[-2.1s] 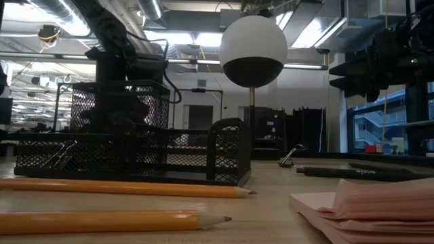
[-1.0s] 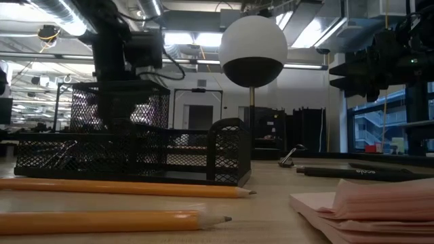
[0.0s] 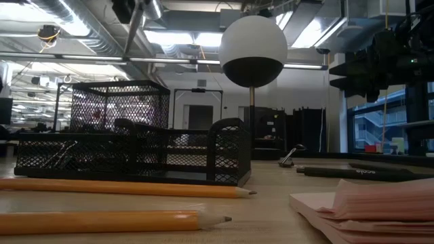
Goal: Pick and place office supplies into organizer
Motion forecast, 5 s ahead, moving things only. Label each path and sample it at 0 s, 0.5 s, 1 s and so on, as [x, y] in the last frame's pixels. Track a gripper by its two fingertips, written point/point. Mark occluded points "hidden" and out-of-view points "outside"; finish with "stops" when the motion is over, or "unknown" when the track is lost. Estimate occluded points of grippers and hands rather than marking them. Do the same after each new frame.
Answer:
red and black scissors: [139, 9] [126, 50] [127, 72] [131, 77] [151, 91] [151, 91] [151, 91] [151, 91] [153, 91] stops
left gripper: [126, 23]/[138, 14] [117, 58]/[132, 46] [125, 81]/[138, 69] [124, 80]/[141, 65] [119, 73]/[148, 42] [84, 69]/[110, 51] [48, 66]/[72, 60] [8, 103]/[33, 107] [2, 165]/[28, 163] [9, 179]/[31, 174] [18, 182]/[36, 172]

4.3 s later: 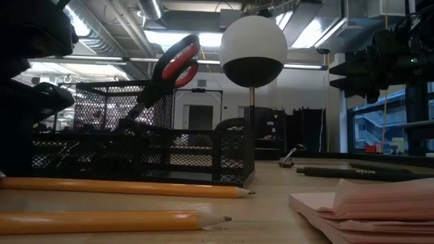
red and black scissors: [155, 91] [155, 91] [155, 91] [155, 91] [155, 91] [147, 97] stops
yellow pencil: [112, 187] [115, 186] [118, 185] [119, 185] [120, 184] [123, 179] [126, 182] [141, 118] hidden hidden [91, 22]
left gripper: [5, 178]/[28, 175] [14, 181]/[34, 173] [24, 183]/[40, 170] [32, 184]/[45, 170] [38, 184]/[47, 171] [39, 183]/[46, 170] [31, 186]/[37, 175] [37, 129]/[42, 117] [62, 14]/[69, 9] [56, 7]/[62, 5] [49, 1]/[56, 1]

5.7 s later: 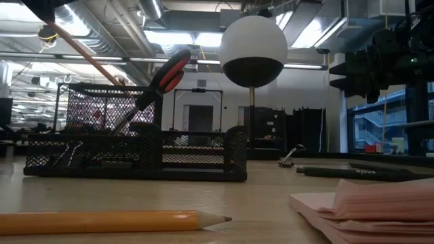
yellow pencil: [87, 58] [98, 77] [107, 99] [108, 108] stops
left gripper: [49, 24]/[55, 20] [68, 45]/[75, 41] [76, 58]/[84, 54] [81, 45]/[88, 38] [78, 8]/[88, 5] outside outside outside outside outside outside

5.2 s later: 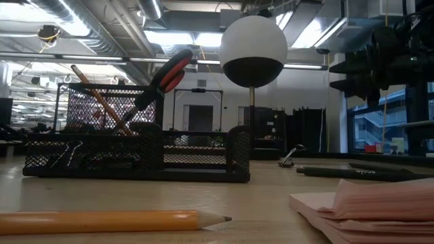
yellow pencil: [108, 221] [108, 221] [108, 221] [108, 221] [108, 221] [108, 221] [108, 222] [108, 212] [110, 194] hidden hidden

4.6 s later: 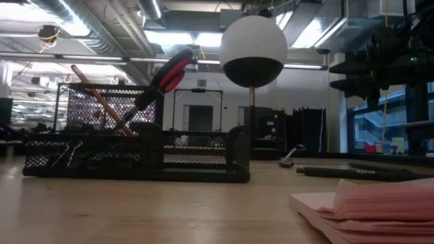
yellow pencil: hidden hidden hidden hidden hidden [97, 80] [107, 99] [107, 102] [108, 105] stops
left gripper: outside outside outside outside outside [73, 48]/[80, 47] [87, 66]/[94, 65] outside outside outside outside

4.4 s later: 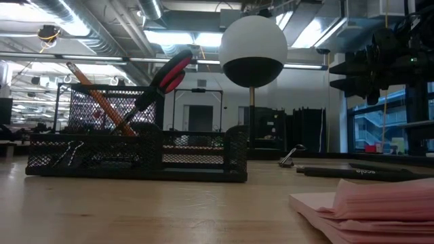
red and black scissors: [148, 98] [148, 98] [148, 98] [148, 98] [151, 98] [153, 98] [159, 98] [164, 98] stops
yellow pencil: [107, 108] [107, 108] [107, 108] [108, 108] [110, 108] [112, 108] [116, 108] [119, 108] stops
yellow pencil: [108, 107] [108, 107] [108, 107] [109, 107] [112, 107] [114, 107] [117, 107] [120, 107] stops
black mesh desk organizer: [135, 139] [135, 139] [135, 139] [136, 139] [139, 139] [141, 139] [147, 139] [153, 139] stops
pink sticky note pad: [373, 213] [373, 213] [373, 213] [373, 213] [373, 214] [372, 214] [374, 200] [376, 195] stops
left gripper: outside outside outside [337, 158]/[344, 143] [331, 191]/[338, 176] [319, 205]/[327, 188] [319, 192]/[329, 177] stops
right gripper: [330, 70]/[330, 84] [330, 70]/[330, 84] [330, 70]/[330, 84] [330, 66]/[331, 81] [334, 44]/[333, 58] [332, 10]/[328, 24] [310, 12]/[302, 26] [334, 2]/[328, 10] [345, 46]/[336, 52] [374, 117]/[363, 123] [420, 164]/[404, 167]

